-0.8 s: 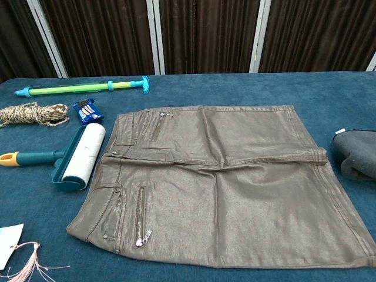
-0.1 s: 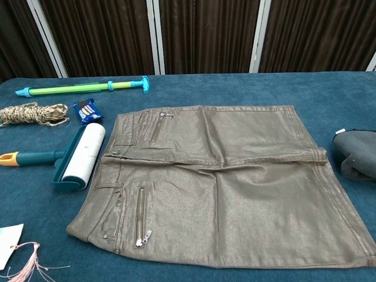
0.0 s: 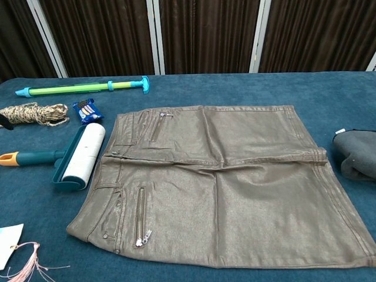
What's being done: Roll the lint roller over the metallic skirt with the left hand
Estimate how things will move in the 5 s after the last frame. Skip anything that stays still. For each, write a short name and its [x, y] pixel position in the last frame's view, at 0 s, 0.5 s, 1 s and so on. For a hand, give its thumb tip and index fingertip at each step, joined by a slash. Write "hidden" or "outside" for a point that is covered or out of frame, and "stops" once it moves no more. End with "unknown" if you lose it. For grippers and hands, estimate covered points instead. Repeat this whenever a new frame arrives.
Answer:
teal lint roller: [66, 157] [66, 157] [66, 157] [67, 152] [69, 146] [88, 132] [134, 121] [191, 127] [192, 138] [156, 140] [128, 138]
left robot hand: [0, 156]/[12, 129] [28, 167]/[39, 145] [49, 167]/[57, 149] [52, 160]/[57, 146] [54, 152]/[58, 140] [71, 134]/[77, 122] [116, 122]/[122, 109] [174, 125]/[178, 113] [175, 138]/[180, 127] [140, 140]/[146, 129] [113, 138]/[120, 127]

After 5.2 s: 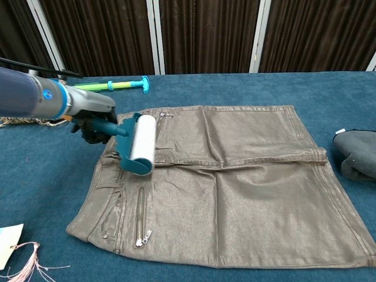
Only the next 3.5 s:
teal lint roller: [123, 138] [170, 140] [191, 142] [163, 140] [116, 140] [84, 146] [58, 159] [47, 164]
left robot hand: [109, 137]/[116, 126] [151, 140]/[158, 128] [171, 142]/[177, 130] [143, 138]/[150, 127] [98, 137]/[105, 126] [59, 138]/[74, 124] [17, 140]/[47, 119] outside

